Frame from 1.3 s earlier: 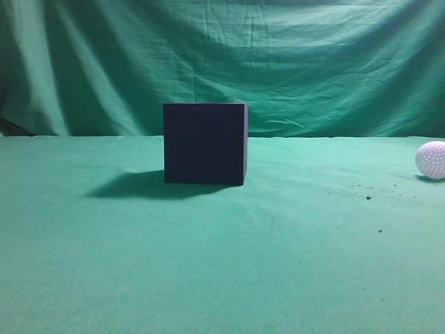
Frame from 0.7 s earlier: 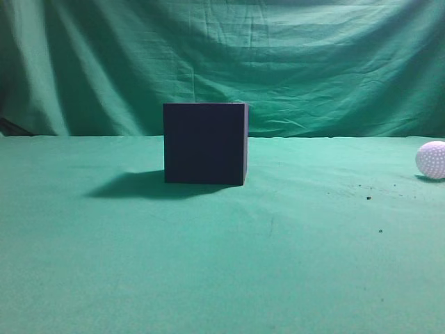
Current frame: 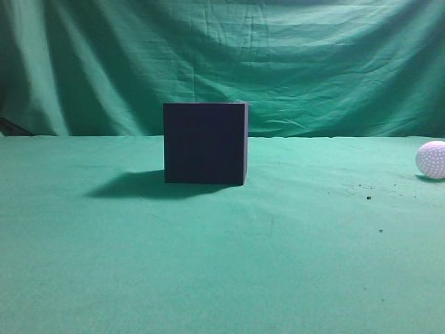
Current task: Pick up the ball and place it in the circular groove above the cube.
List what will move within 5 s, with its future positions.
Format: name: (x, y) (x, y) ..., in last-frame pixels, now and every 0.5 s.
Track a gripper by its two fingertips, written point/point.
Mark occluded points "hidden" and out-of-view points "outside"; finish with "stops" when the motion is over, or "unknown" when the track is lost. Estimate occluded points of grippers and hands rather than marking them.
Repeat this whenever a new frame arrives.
white dimpled ball: (435, 160) (435, 160) (435, 160) (435, 160) (435, 160) (422, 140) (339, 83) (225, 59) (207, 88) (209, 98) (209, 103)
robot's right gripper: outside outside outside outside (406, 146)/outside (418, 162)/(440, 161) (320, 54)/(341, 57) (191, 64)/(213, 68) (193, 90)/(213, 89) (180, 65)/(213, 67) outside

